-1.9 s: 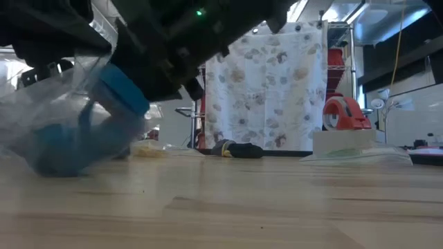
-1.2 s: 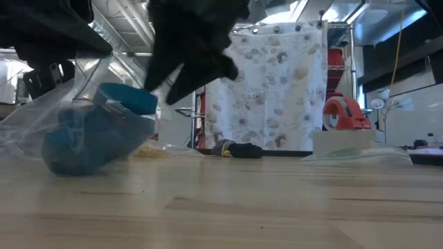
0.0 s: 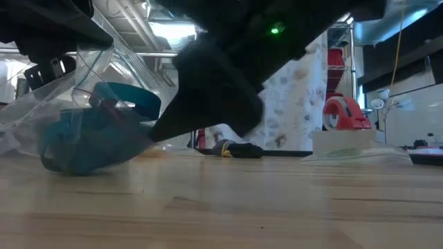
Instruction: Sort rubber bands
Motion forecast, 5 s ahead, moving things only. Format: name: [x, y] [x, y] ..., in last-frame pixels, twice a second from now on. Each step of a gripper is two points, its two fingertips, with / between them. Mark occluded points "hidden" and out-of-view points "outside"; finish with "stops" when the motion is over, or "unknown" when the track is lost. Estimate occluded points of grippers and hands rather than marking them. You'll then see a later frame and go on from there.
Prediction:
large blue rubber band: [100, 129] [86, 100] [74, 75] [64, 65] [69, 89] [122, 121] [119, 127] [113, 129] [112, 129] [118, 131] [122, 131]
clear plastic zip bag: [80, 111] [78, 89] [77, 69] [71, 60] [76, 74] [122, 101] [115, 108] [106, 110] [109, 108] [118, 107] [125, 106]
robot's left gripper: [109, 46]/[109, 46] [99, 51]/[99, 51] outside outside outside outside [77, 48]/[71, 37] [87, 71]/[83, 62] [99, 65]/[95, 54] [107, 70]/[100, 63] [120, 68]/[113, 61]
robot's right gripper: [155, 135]/[158, 132] [140, 48]/[140, 48] [135, 3]/[135, 3] [122, 2]/[122, 2] [123, 4]/[123, 4] [135, 25]/[135, 25] [131, 23]/[131, 23] [125, 29]/[125, 29] [119, 22]/[119, 22] stops

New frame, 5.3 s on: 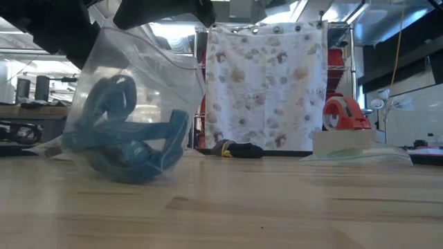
large blue rubber band: [125, 129] [116, 138] [127, 146] [136, 151] [143, 153] [123, 150] [126, 151] stops
clear plastic zip bag: [132, 105] [121, 114] [119, 137] [121, 147] [127, 149] [109, 147] [108, 149] [109, 149] stops
robot's left gripper: [127, 65]/[124, 61] [103, 45]/[103, 45] [85, 50]/[85, 50] [114, 122]/[114, 122] [137, 80]/[137, 80] [133, 164]/[133, 164] [133, 168]/[133, 168] [135, 168]/[135, 168] [145, 144]/[145, 144] [141, 155]/[141, 155] [126, 169]/[126, 169]
robot's right gripper: [121, 25]/[121, 25] [153, 12]/[158, 18] [208, 57]/[217, 60] [183, 149]/[186, 149] [194, 168]/[194, 168] [191, 173]/[191, 173] [172, 135]/[172, 135] [160, 167]/[160, 167] [154, 155]/[154, 155] [164, 164]/[164, 164] [150, 147]/[150, 147]

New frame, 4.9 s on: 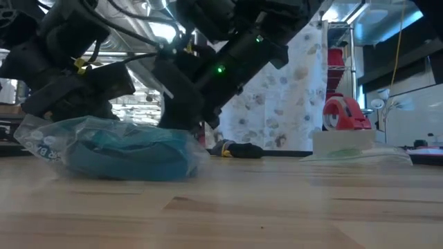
large blue rubber band: [129, 151] [129, 151] [128, 151] [131, 151] [136, 152] [136, 152] [143, 152] [153, 151] [161, 151] [165, 150] [169, 150]
clear plastic zip bag: [113, 148] [113, 148] [112, 148] [116, 149] [121, 150] [121, 150] [127, 149] [144, 148] [155, 147] [161, 148] [168, 148]
robot's left gripper: [126, 169]/[126, 169] [128, 168]/[128, 168] [147, 145]/[147, 145] [151, 169]/[151, 169] [146, 173]/[146, 173] [145, 174]/[145, 174] [145, 175]/[145, 175] [145, 175]/[145, 175] [143, 176]/[143, 176] [143, 175]/[143, 175] [147, 164]/[147, 164]
robot's right gripper: [150, 148]/[150, 148] [163, 161]/[163, 161] [166, 165]/[166, 165] [167, 166]/[167, 166] [158, 145]/[158, 145] [166, 174]/[166, 174] [164, 164]/[164, 164] [175, 173]/[175, 173] [210, 177]/[210, 177] [212, 160]/[212, 160] [183, 169]/[183, 169]

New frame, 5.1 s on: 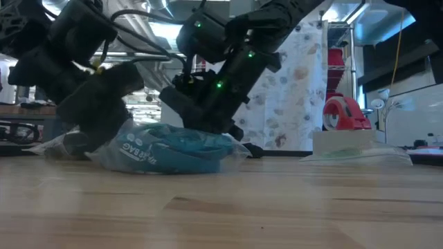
large blue rubber band: [170, 150] [169, 150] [168, 150] [166, 150] [167, 150] [168, 150] [167, 150] [166, 150] [171, 150] [182, 152] [209, 152]
clear plastic zip bag: [169, 148] [167, 148] [166, 148] [165, 149] [165, 149] [167, 149] [167, 149] [168, 149] [175, 149] [185, 150] [209, 151]
robot's left gripper: [149, 159]/[149, 159] [155, 162]/[155, 162] [137, 176]/[137, 176] [107, 178]/[107, 178] [81, 162]/[81, 162] [106, 154]/[106, 154] [94, 178]/[94, 178] [67, 185]/[67, 185] [44, 147]/[44, 147] [77, 123]/[77, 123] [81, 122]/[81, 122]
robot's right gripper: [184, 172]/[184, 172] [185, 173]/[185, 173] [189, 175]/[189, 175] [194, 177]/[194, 177] [195, 177]/[195, 177] [196, 177]/[196, 177] [197, 178]/[197, 178] [200, 178]/[200, 178] [194, 131]/[194, 131] [133, 139]/[133, 139] [163, 155]/[163, 155]

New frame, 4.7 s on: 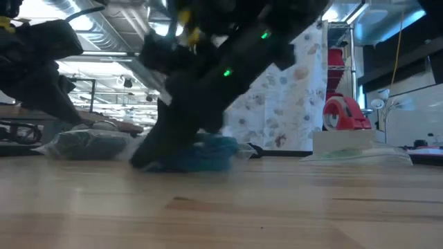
large blue rubber band: [187, 152] [218, 151] [227, 151] stops
clear plastic zip bag: [188, 151] [218, 151] [227, 150] stops
robot's left gripper: [80, 123]/[80, 123] [81, 122]/[81, 122] [90, 105]/[90, 105] [116, 37]/[116, 37] [109, 47]/[109, 47] [111, 53]/[111, 53] [114, 61]/[114, 61] [117, 64]/[117, 64] stops
robot's right gripper: [134, 159]/[134, 159] [182, 162]/[182, 162] [197, 135]/[197, 135] [224, 62]/[224, 62] [288, 47]/[288, 47] [323, 59]/[323, 59] [333, 66]/[333, 66] [339, 77]/[339, 77] [348, 65]/[348, 65] stops

